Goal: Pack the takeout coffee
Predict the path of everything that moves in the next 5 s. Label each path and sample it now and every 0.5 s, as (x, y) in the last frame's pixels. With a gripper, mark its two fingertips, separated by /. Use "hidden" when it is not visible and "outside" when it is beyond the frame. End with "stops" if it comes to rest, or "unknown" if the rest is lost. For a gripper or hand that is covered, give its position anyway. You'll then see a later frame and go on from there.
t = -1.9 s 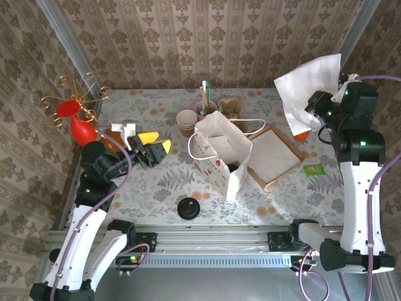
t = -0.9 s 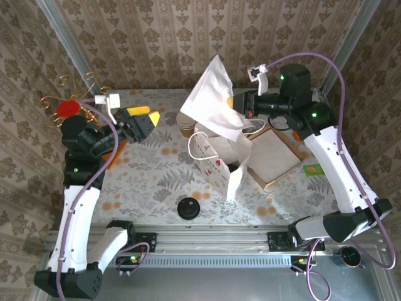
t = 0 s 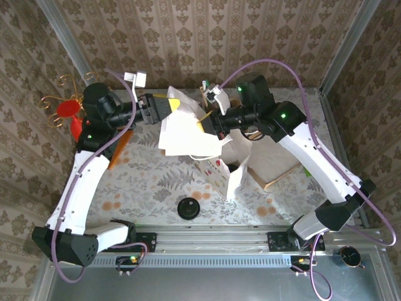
white paper napkin: (190, 128) (188, 134) (187, 134) (187, 129) (184, 119) (183, 117) (185, 114) (189, 112) (194, 113) (197, 115) (198, 122)
robot's left gripper: (174, 99)/(179, 102) (174, 103)/(178, 103) (179, 105)/(179, 105) (179, 100)/(179, 100) (175, 89)/(175, 89) (179, 90)/(179, 90) (167, 85)/(167, 85) (165, 90)/(165, 90) (142, 102)/(157, 107) (172, 102)/(191, 131) (188, 100)/(204, 129)
robot's right gripper: (199, 123)/(199, 123) (197, 129)/(197, 129) (194, 130)/(196, 129) (201, 119)/(218, 107) (213, 108)/(224, 103) (202, 111)/(206, 106) (199, 120)/(198, 114) (198, 111)/(198, 111) (204, 107)/(204, 107) (201, 108)/(201, 108) (199, 112)/(199, 112)

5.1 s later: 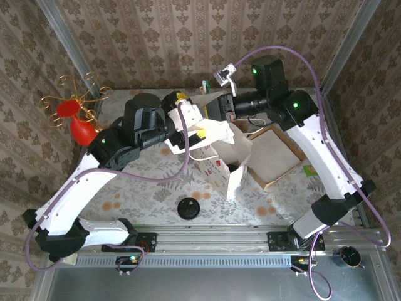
white paper napkin: (198, 123) (202, 122) (206, 120) (204, 123) (203, 122) (202, 121) (197, 121) (181, 117) (170, 111) (174, 114) (185, 118)
robot's left gripper: (188, 101)/(203, 129) (185, 111)/(194, 127) (190, 122)/(190, 122) (184, 123)/(185, 123) (182, 118)/(182, 118) (180, 120)/(180, 121) (183, 118)/(183, 118) (174, 100)/(175, 100) (163, 97)/(163, 97) (167, 106)/(168, 106) (182, 106)/(182, 106)
robot's right gripper: (200, 113)/(200, 113) (201, 113)/(201, 113) (201, 115)/(201, 115) (207, 117)/(213, 117) (221, 106)/(230, 108) (225, 94)/(233, 100) (200, 105)/(212, 111) (184, 124)/(200, 122) (189, 124)/(207, 120) (227, 111)/(240, 109) (215, 105)/(223, 105)

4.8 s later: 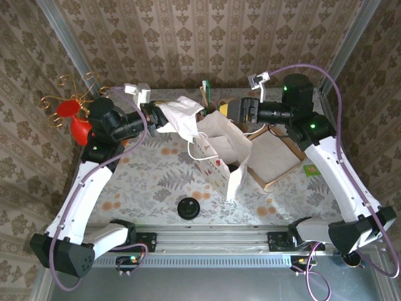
white paper napkin: (180, 117) (193, 120) (194, 124) (192, 120) (190, 116) (189, 114) (194, 114) (204, 112) (213, 112) (222, 116) (225, 124)
robot's left gripper: (176, 106)/(176, 107) (192, 109)/(192, 109) (194, 110)/(194, 111) (194, 105)/(194, 105) (196, 103)/(196, 103) (196, 103)/(196, 103) (190, 106)/(194, 114) (179, 122)/(186, 134) (164, 129)/(177, 142) (151, 140)/(169, 149) (151, 149)/(170, 157)
robot's right gripper: (221, 108)/(230, 108) (214, 101)/(222, 102) (197, 100)/(207, 102) (190, 125)/(201, 122) (189, 118)/(196, 111) (192, 114)/(192, 114) (197, 115)/(197, 114) (210, 110)/(210, 110) (218, 113)/(218, 113) (228, 117)/(228, 117) (234, 126)/(234, 126)

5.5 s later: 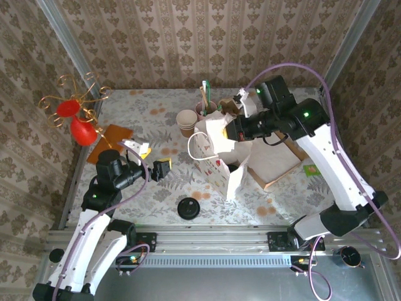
white paper napkin: (221, 133) (221, 136) (222, 137) (225, 137) (224, 140) (225, 145) (227, 149) stops
robot's right gripper: (226, 133)/(226, 133) (225, 138)/(226, 138) (228, 136)/(228, 136) (233, 136)/(233, 136) (230, 140)/(232, 140) (224, 147)/(233, 143) (224, 139)/(232, 136) (220, 131)/(230, 127) (240, 116)/(255, 113) (265, 113)/(285, 117) (287, 119)/(309, 130)

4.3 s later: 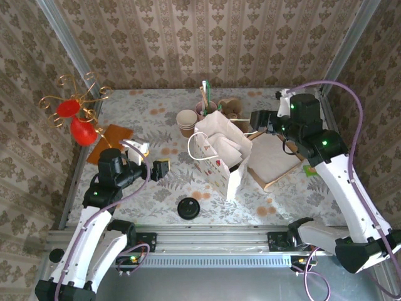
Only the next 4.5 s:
robot's left gripper: (149, 151)/(168, 160) (149, 152)/(168, 160) (148, 152)/(167, 159) (142, 151)/(163, 157) (123, 149)/(146, 147) (111, 148)/(133, 142) (114, 144)/(135, 141) (118, 150)/(139, 148) (117, 143)/(139, 141) (123, 142)/(144, 142)
robot's right gripper: (255, 114)/(273, 114) (278, 115)/(301, 123) (292, 124)/(312, 136) (292, 140)/(313, 150) (288, 137)/(310, 144) (276, 138)/(298, 140) (275, 135)/(297, 137) (271, 137)/(292, 138) (268, 139)/(289, 139) (267, 137)/(288, 136)

